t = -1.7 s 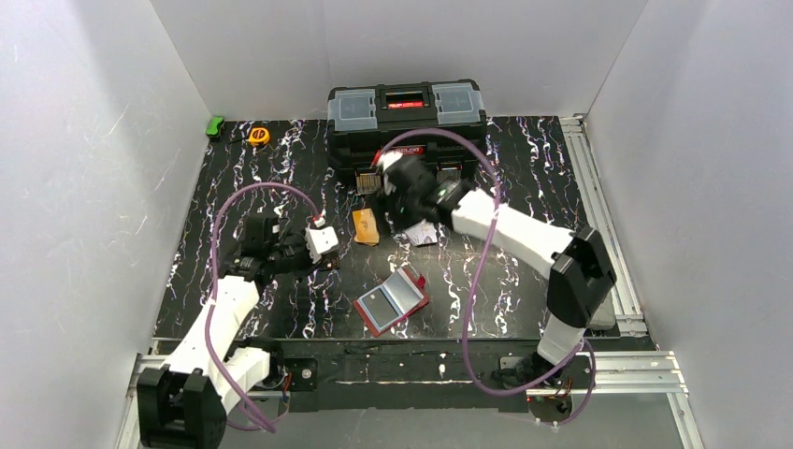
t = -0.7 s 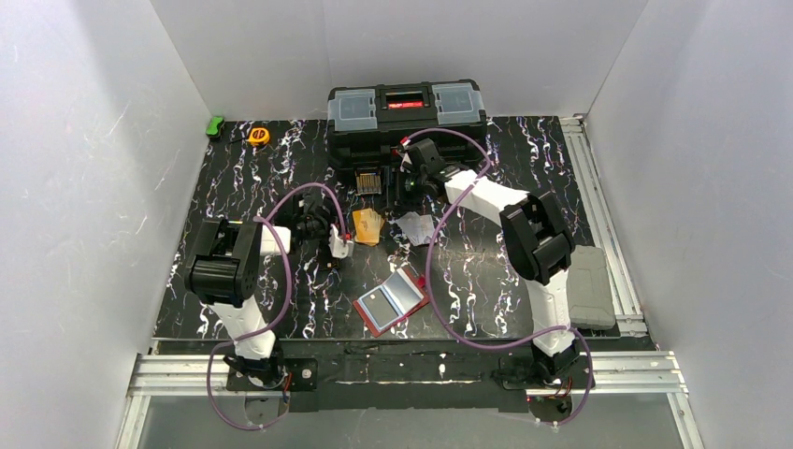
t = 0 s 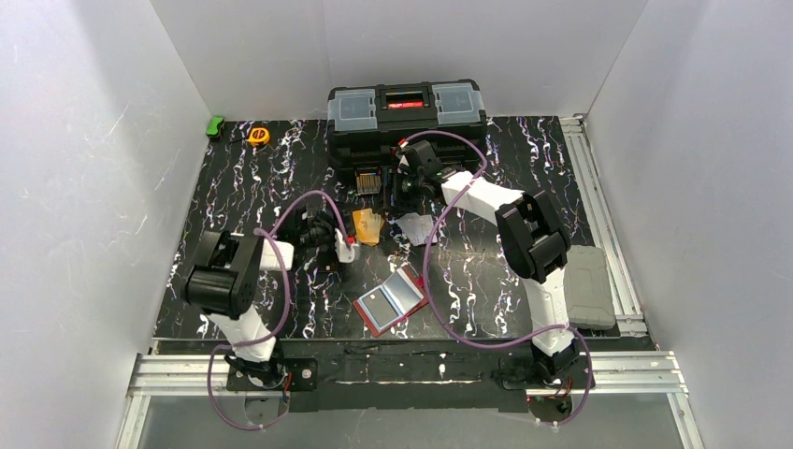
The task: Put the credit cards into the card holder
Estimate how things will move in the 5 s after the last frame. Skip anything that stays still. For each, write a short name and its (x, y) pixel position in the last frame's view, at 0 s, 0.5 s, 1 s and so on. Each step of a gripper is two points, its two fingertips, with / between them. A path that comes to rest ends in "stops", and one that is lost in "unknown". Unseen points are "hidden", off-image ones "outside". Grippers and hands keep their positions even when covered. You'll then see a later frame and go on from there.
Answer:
left gripper: (337, 267)/(330, 262) (346, 248)/(338, 243) (355, 230)/(346, 224) (358, 220)/(350, 213) stops
right gripper: (385, 208)/(395, 212) (387, 209)/(396, 213) (388, 210)/(397, 214) (388, 211)/(397, 215) (382, 213)/(391, 217) (373, 220)/(383, 225) (369, 224)/(379, 229) (369, 224)/(379, 229) (369, 224)/(379, 229) (366, 224)/(375, 229) (362, 225)/(371, 230)

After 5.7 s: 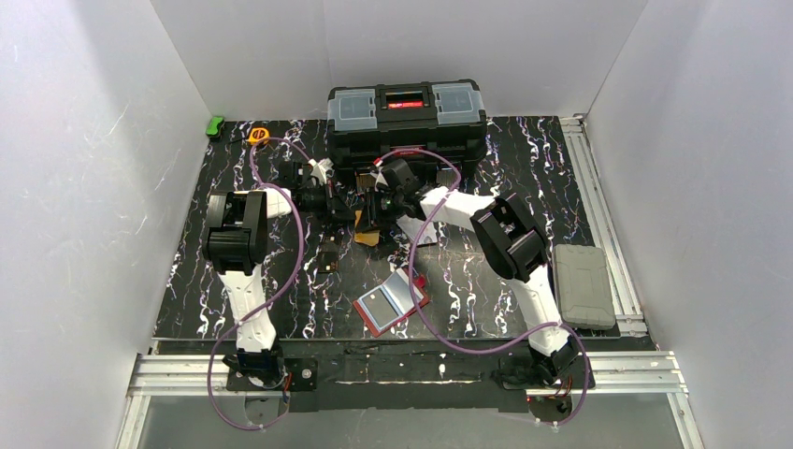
orange credit card: (367, 226) (366, 226) (365, 226) (364, 229) (363, 230) (362, 230) (361, 231) (361, 232) (362, 221) (363, 202) (370, 186)
left gripper: (356, 221)/(353, 215) (354, 223)/(353, 217) (353, 224)/(353, 219) (351, 226)/(351, 221) (349, 228)/(349, 223) (351, 231)/(351, 225) (353, 231)/(353, 226) (354, 231)/(354, 226) (357, 216)/(357, 211) (357, 196)/(357, 191) (363, 181)/(363, 176)
right gripper: (357, 227)/(367, 232) (375, 217)/(383, 223) (375, 213)/(382, 218) (369, 213)/(378, 219) (365, 216)/(374, 222) (361, 224)/(370, 230) (361, 228)/(369, 233) (361, 229)/(369, 234) (370, 213)/(375, 219) (378, 196)/(381, 203) (372, 193)/(374, 198)

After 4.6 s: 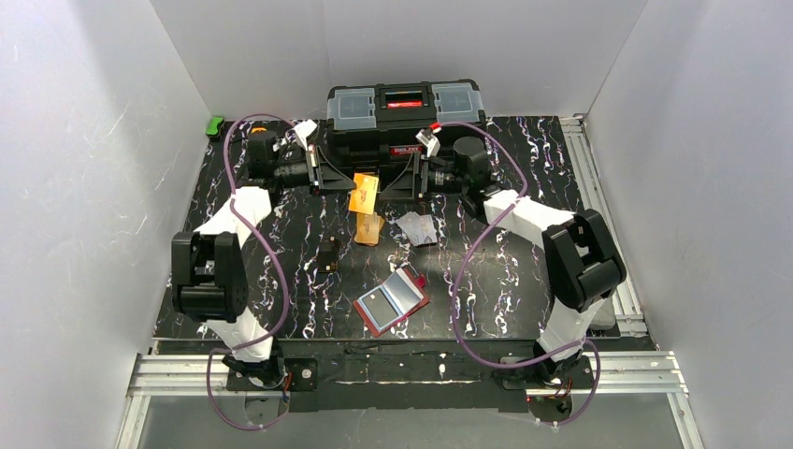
orange credit card: (363, 193) (372, 187) (377, 192) (391, 231) (404, 277) (409, 286) (413, 286) (416, 289) (419, 293) (424, 294) (428, 286)
red card holder: (392, 299) (392, 299) (392, 299) (392, 299) (392, 299) (392, 299) (394, 299) (395, 298) (397, 296) (402, 294) (408, 291)
left gripper: (357, 189)/(357, 184) (364, 182)/(364, 177) (368, 187)/(368, 181) (360, 240)/(354, 237) (350, 303)/(339, 308) (356, 308)/(344, 314) (365, 302)/(353, 307) (372, 294)/(360, 297) (378, 285)/(365, 286) (379, 272)/(367, 272) (375, 261)/(364, 261)
right gripper: (379, 192)/(382, 198) (372, 194)/(374, 199) (374, 199)/(376, 204) (388, 238)/(391, 242) (403, 283)/(407, 286) (407, 292)/(412, 295) (410, 294)/(415, 296) (414, 296)/(418, 299) (417, 300)/(422, 302) (423, 300)/(428, 302) (428, 292)/(432, 294)

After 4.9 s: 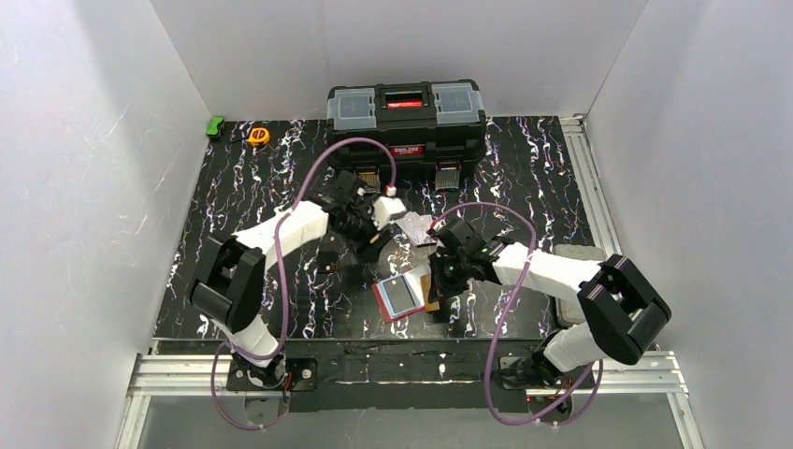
orange credit card: (430, 293) (424, 268) (433, 272) (432, 279) (430, 287) (430, 288) (428, 290) (426, 292) (427, 293) (431, 291) (436, 286)
left gripper: (377, 259)/(365, 259) (372, 269)/(361, 267) (372, 279)/(363, 275) (378, 290)/(369, 289) (384, 301)/(376, 305) (391, 289)/(380, 299) (393, 281)/(383, 288) (396, 273)/(386, 279) (398, 275)/(391, 278) (397, 280)/(390, 281) (393, 286)/(386, 287)
right gripper: (430, 298)/(435, 300) (422, 275)/(427, 277) (433, 278)/(438, 280) (432, 285)/(437, 287) (430, 293)/(435, 295) (428, 294)/(433, 297) (425, 295)/(430, 298) (423, 296)/(428, 299) (425, 296)/(430, 298) (429, 292)/(434, 294) (434, 288)/(439, 290)

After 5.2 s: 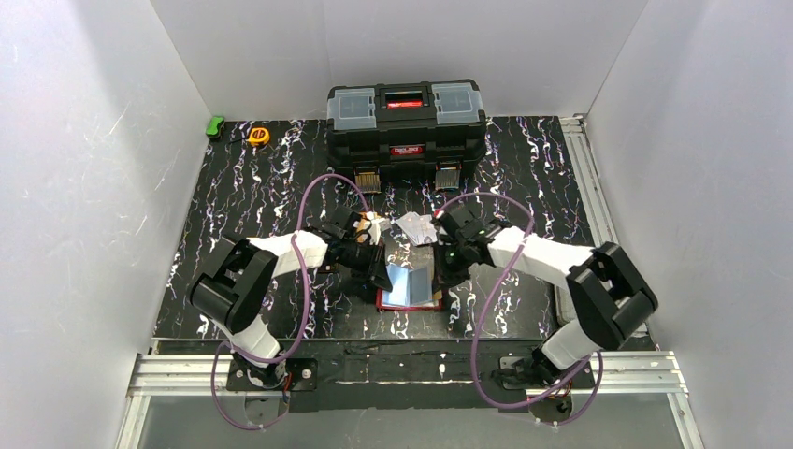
orange credit card: (437, 284) (415, 266) (414, 275) (414, 282) (415, 285) (416, 287) (418, 284) (423, 280) (423, 279) (421, 280) (418, 273)
red card holder: (410, 287) (409, 290) (408, 290) (408, 290) (408, 291) (408, 291) (410, 287) (412, 279) (409, 269) stops
left gripper: (392, 289)/(384, 289) (393, 292)/(385, 292) (391, 293)/(383, 294) (389, 294)/(382, 295) (389, 295)/(382, 296) (390, 296)/(384, 297) (393, 291)/(387, 292) (396, 282)/(390, 283) (392, 272)/(386, 275) stops
right gripper: (436, 287)/(441, 288) (413, 273)/(417, 277) (411, 281)/(415, 285) (411, 288)/(414, 292) (411, 292)/(415, 296) (413, 294)/(416, 298) (415, 291)/(419, 295) (420, 288)/(424, 291) (421, 287)/(425, 291) (418, 288)/(422, 293) (415, 281)/(418, 286)

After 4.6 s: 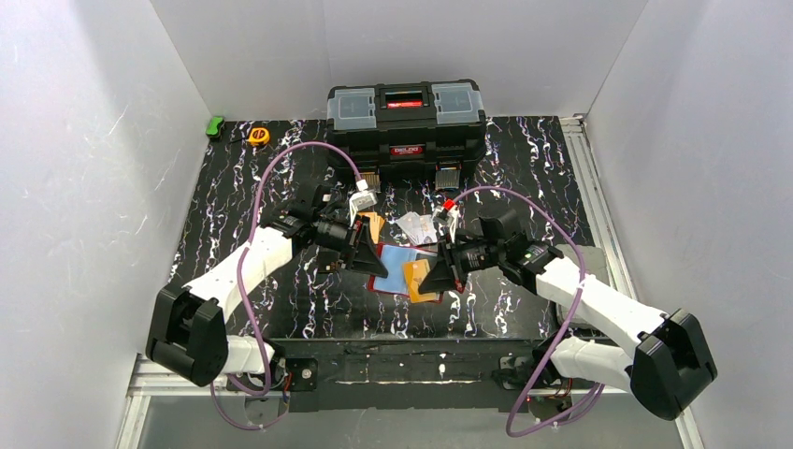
orange credit card: (420, 280) (417, 270) (415, 263) (415, 269) (415, 276) (414, 280) (412, 283) (407, 284) stops
red card holder: (408, 269) (409, 266) (410, 264) (406, 271) (402, 278) (401, 284) (400, 290) stops
left gripper: (388, 273)/(382, 275) (389, 271)/(383, 274) (392, 270)/(385, 273) (393, 279)/(387, 282) (393, 287)/(387, 289) (390, 293)/(383, 295) (388, 294)/(379, 295) (379, 286)/(368, 290) (375, 290)/(365, 294) (377, 296)/(367, 301) (379, 298)/(369, 305)
right gripper: (418, 289)/(421, 294) (415, 278)/(418, 283) (411, 270)/(413, 275) (407, 273)/(410, 278) (404, 276)/(408, 281) (404, 280)/(408, 284) (403, 282)/(407, 285) (399, 282)/(403, 285) stops

